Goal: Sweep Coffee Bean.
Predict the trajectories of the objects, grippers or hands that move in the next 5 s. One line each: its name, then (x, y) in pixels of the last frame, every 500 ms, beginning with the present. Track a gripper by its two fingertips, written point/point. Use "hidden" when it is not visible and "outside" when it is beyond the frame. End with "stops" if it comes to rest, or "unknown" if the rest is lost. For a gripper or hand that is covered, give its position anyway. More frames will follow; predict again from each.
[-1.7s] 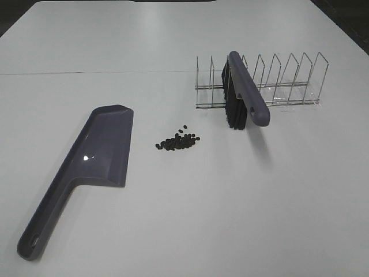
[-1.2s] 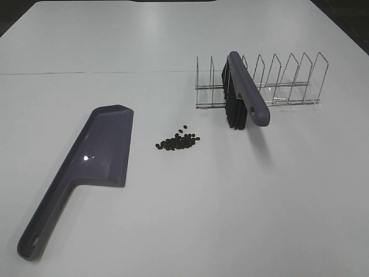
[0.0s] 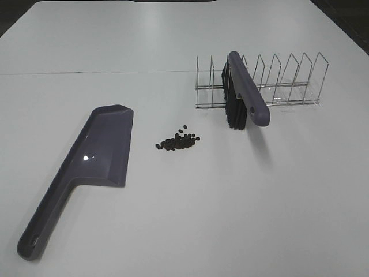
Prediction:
left gripper: outside outside outside outside outside (0, 180)/(27, 188) (3, 188)/(51, 197) (22, 192)/(70, 200) (41, 193)/(73, 199) (47, 193)/(68, 197) (54, 193)/(76, 198)

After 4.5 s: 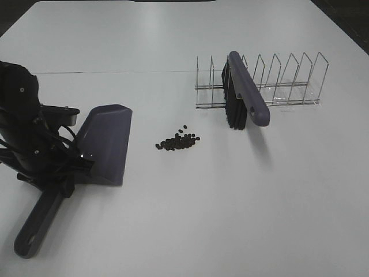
purple-grey dustpan: (83, 166) (91, 166) (93, 165) (94, 165) (94, 166) (93, 167) stops
left gripper: (47, 193)/(68, 197) (54, 193)/(76, 198) (57, 192)/(79, 197) (59, 192)/(81, 196) (58, 193)/(79, 197) (56, 194)/(78, 199) stops
right gripper: outside outside outside outside outside (261, 54)/(315, 57) (240, 73)/(290, 75) (223, 92)/(268, 92) (220, 104)/(260, 104) (224, 98)/(263, 98) (227, 98)/(263, 98)

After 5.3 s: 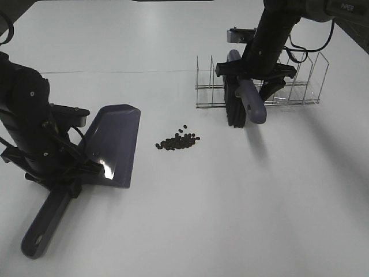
purple-grey dustpan: (91, 167) (91, 167) (91, 167) (90, 166) (91, 164) (99, 160) stops
purple-grey brush with black bristles: (242, 90) (245, 89) (249, 85) (269, 72) (283, 95) (254, 106) (214, 134) (194, 149) (150, 154) (134, 138) (139, 108)
dark coffee beans: (178, 141) (178, 141) (178, 141) (178, 141) (178, 141) (178, 141) (178, 141) (169, 143) hidden hidden (108, 157)
left gripper: (54, 193)/(76, 198) (54, 193)/(76, 198) (54, 193)/(76, 198) (54, 193)/(76, 198) (55, 191)/(76, 196) (62, 184)/(84, 190) stops
right gripper: (227, 102)/(261, 102) (234, 99)/(253, 98) (238, 95)/(256, 93) (255, 83)/(275, 79) (267, 107)/(287, 100) (241, 118)/(259, 111) (203, 142)/(220, 135) (180, 158)/(197, 152) (136, 157)/(155, 156) (121, 141)/(141, 141) (127, 116)/(148, 115)

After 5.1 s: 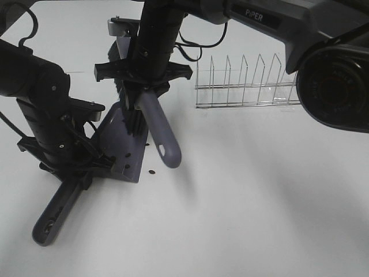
purple-grey dustpan: (100, 160) (101, 160) (93, 172) (87, 181) (88, 180) (88, 180) (88, 180) (90, 179) (92, 179) (94, 179) (96, 179)
purple-grey brush with black bristles: (140, 100) (179, 102) (210, 115) (226, 135) (203, 166) (157, 174) (116, 144) (137, 125) (179, 114) (222, 103) (273, 115)
dark coffee beans: (108, 157) (109, 157) (99, 169) (91, 177) (92, 177) (91, 176) (88, 176) (89, 176) (90, 176) stops
left gripper: (65, 184)/(86, 190) (65, 184)/(86, 190) (53, 195)/(74, 202) (43, 203)/(65, 212) (45, 203)/(66, 211) (45, 203)/(66, 211) (45, 202)/(67, 211) (47, 202)/(68, 211) (49, 204)/(71, 211) (52, 205)/(74, 211) (54, 205)/(77, 212)
right gripper: (129, 110)/(149, 109) (168, 112)/(188, 107) (196, 123)/(216, 117) (211, 143)/(231, 136) (189, 172)/(209, 167) (141, 177)/(162, 176) (103, 149)/(124, 151) (125, 131)/(146, 131) (167, 122)/(188, 119) (208, 113)/(230, 108) (257, 125)/(279, 120)

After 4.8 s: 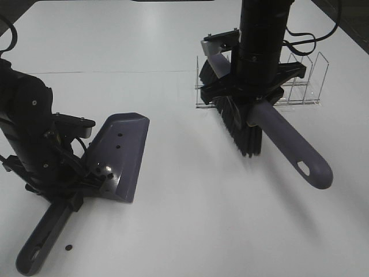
purple-grey dustpan: (96, 179) (96, 179) (96, 179) (96, 179) (96, 179) (96, 179) (97, 178) (97, 169) (90, 150) (95, 151) (96, 151)
purple-grey brush with black bristles: (257, 116) (289, 118) (292, 124) (279, 117) (267, 104) (261, 96) stops
dark coffee beans: (93, 176) (93, 176) (93, 176) (93, 176) (93, 176) (93, 176) (94, 175) (93, 168) (85, 154) (89, 156) (90, 156)
left gripper: (53, 205)/(76, 212) (54, 205)/(77, 212) (54, 205)/(77, 212) (54, 205)/(77, 212) (54, 205)/(77, 212) (54, 205)/(77, 212) (55, 205)/(79, 211) (57, 197)/(80, 202) (52, 178)/(75, 181) (55, 179)/(82, 182) (45, 171)/(81, 173)
right gripper: (242, 127)/(264, 121) (274, 129)/(295, 124) (279, 137)/(299, 132) (266, 129)/(286, 126) (256, 112)/(274, 111) (248, 104)/(270, 103) (240, 96)/(272, 95) (241, 76)/(274, 77) (244, 62)/(277, 65) (245, 58)/(278, 61) (249, 40)/(284, 44)

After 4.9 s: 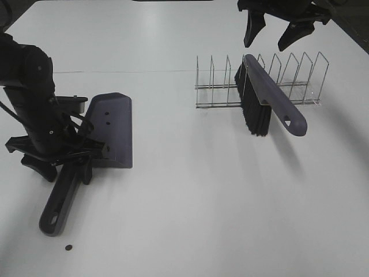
left gripper: (51, 182)/(86, 184) (29, 143)/(67, 144) outside outside outside outside outside outside outside outside outside
right gripper: (247, 47)/(281, 51) (259, 24)/(296, 29) (296, 50)/(340, 51) outside outside outside outside outside outside outside outside

